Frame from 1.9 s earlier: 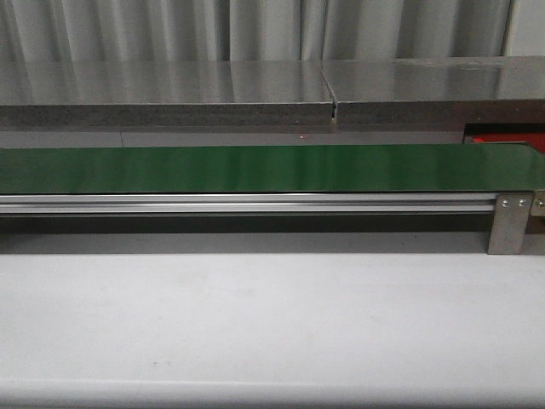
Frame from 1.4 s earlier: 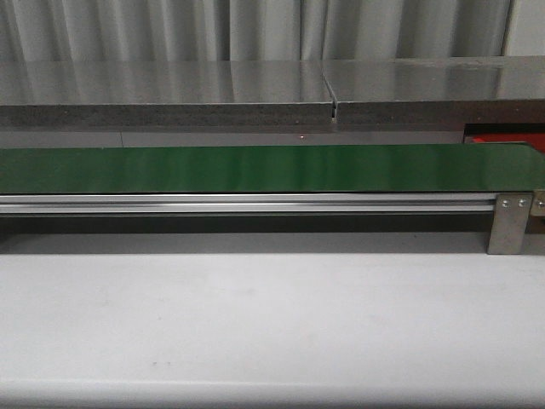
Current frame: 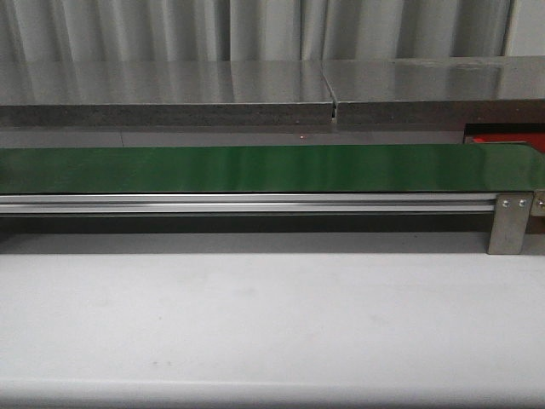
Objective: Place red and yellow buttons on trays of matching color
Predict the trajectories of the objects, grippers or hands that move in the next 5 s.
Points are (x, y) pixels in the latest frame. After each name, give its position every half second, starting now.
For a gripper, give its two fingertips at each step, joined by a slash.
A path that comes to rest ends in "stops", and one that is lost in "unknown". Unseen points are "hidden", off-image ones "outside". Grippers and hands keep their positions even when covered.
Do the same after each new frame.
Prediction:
red push button: hidden hidden (6, 150) (26, 145) (54, 144) (84, 144) (114, 143) (144, 143) (174, 143) (203, 143) (232, 142)

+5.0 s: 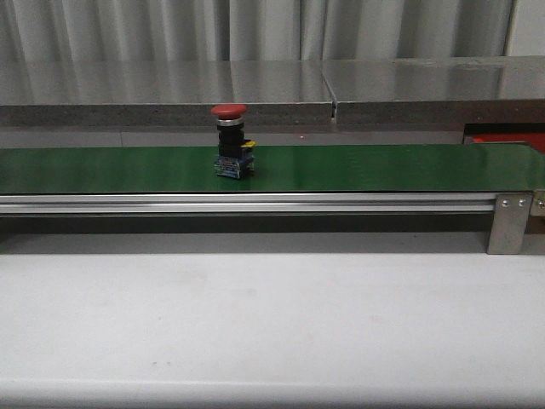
red push button: (232, 142) (264, 142) (295, 142) (326, 142) (357, 142) (388, 141) (418, 141) (447, 140) (497, 117) hidden hidden
yellow push button: hidden hidden (2, 148) (27, 146) (53, 144) (81, 144) (109, 143) (137, 143) (167, 142) (198, 142) (228, 142)
robot's right gripper: outside outside outside outside outside outside (501, 67)/outside (433, 98)/(490, 105) (454, 121)/(483, 125) outside outside

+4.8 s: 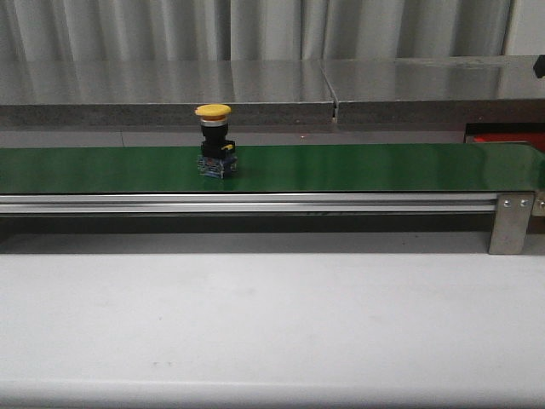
yellow push button: (216, 142) (245, 142) (273, 142) (302, 141) (332, 141) (363, 141) (394, 141) (427, 137) hidden hidden hidden
robot's right gripper: outside (543, 156)/outside (543, 152)/outside outside outside (461, 110)/(507, 109) (384, 111)/(426, 111) (388, 130)/(412, 132) (541, 92)/outside outside outside

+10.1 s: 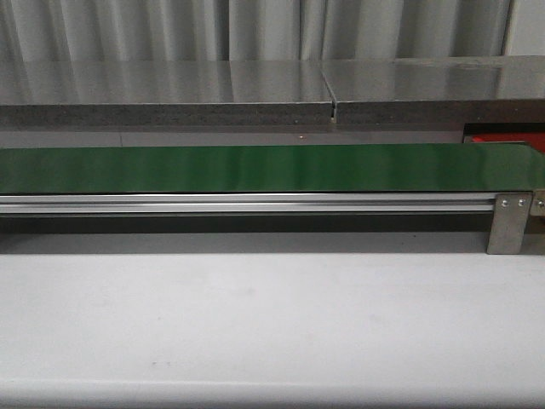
red push button: hidden hidden hidden hidden hidden hidden hidden hidden (34, 146) (61, 145) (77, 145)

